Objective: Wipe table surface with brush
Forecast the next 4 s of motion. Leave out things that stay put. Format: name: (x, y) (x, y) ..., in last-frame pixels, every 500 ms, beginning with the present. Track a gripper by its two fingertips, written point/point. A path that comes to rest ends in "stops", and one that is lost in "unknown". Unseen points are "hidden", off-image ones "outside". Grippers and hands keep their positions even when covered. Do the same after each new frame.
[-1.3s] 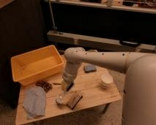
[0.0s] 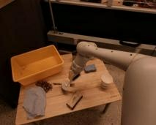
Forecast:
white dish brush with black handle: (70, 83) (62, 83) (57, 87) (61, 92) (66, 92) (66, 89) (63, 86) (59, 84) (55, 87)
robot's right gripper: (70, 78)/(71, 78) (63, 78)/(64, 78) (56, 82)/(57, 81) (61, 87)/(62, 87) (66, 88)/(67, 88) (71, 83)/(72, 83) (71, 79)/(71, 79) (58, 79)/(59, 79) (56, 84)/(56, 84)

